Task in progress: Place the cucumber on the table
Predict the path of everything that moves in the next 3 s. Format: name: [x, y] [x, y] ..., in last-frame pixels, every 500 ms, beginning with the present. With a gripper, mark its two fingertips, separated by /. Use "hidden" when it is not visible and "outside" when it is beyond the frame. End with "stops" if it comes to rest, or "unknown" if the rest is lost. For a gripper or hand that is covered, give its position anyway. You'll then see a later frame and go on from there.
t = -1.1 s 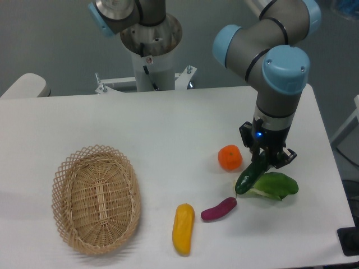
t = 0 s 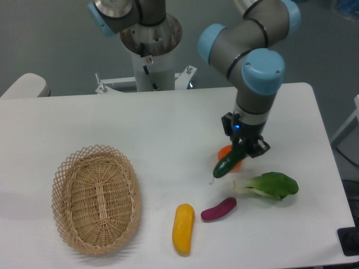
green cucumber: [232, 160] [211, 143] [186, 152] [181, 156] [182, 160] stops
gripper: [242, 155]/[238, 151] [214, 140]/[211, 136] [194, 146]/[190, 144] [184, 153]/[180, 150] [196, 162]/[174, 145] [215, 175]/[188, 159] [256, 191]/[224, 174]

